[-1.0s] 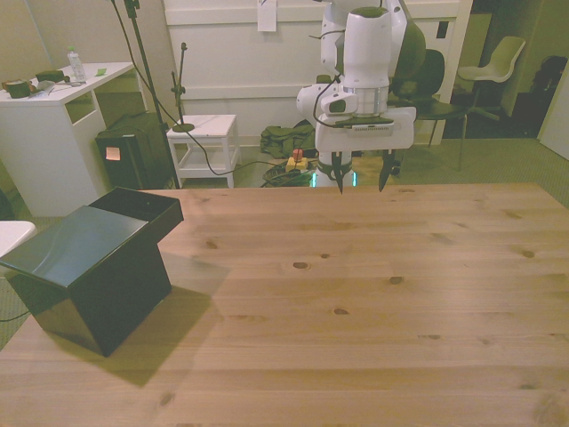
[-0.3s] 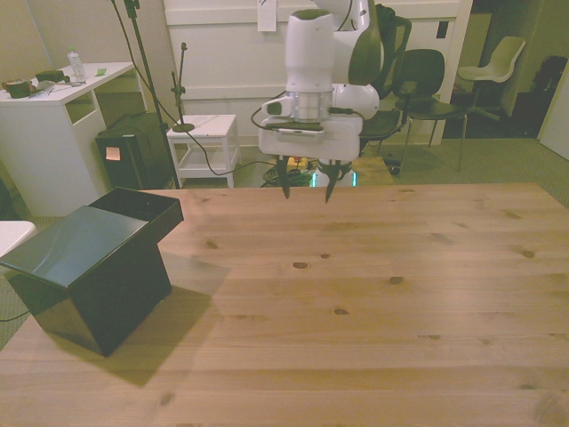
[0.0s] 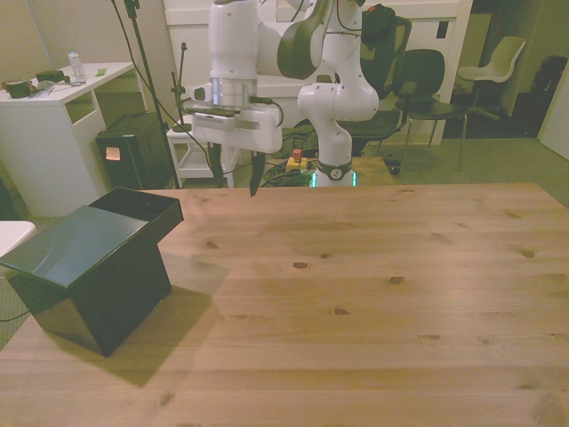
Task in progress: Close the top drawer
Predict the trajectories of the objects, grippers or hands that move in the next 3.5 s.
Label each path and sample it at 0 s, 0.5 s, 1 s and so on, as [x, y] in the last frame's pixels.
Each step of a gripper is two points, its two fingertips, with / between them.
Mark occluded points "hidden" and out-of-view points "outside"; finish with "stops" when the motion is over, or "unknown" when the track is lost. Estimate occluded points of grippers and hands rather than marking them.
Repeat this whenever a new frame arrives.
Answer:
black top drawer: [122, 223] [122, 223] [122, 223] [122, 223] [117, 227] [105, 235] hidden hidden
robot gripper: [220, 189]/[252, 197] [176, 195]/[205, 206] [172, 200]/[200, 210] [169, 203]/[183, 208] [159, 207]/[167, 210] [145, 213]/[152, 216] [132, 218]/[139, 221] [124, 222]/[132, 224]

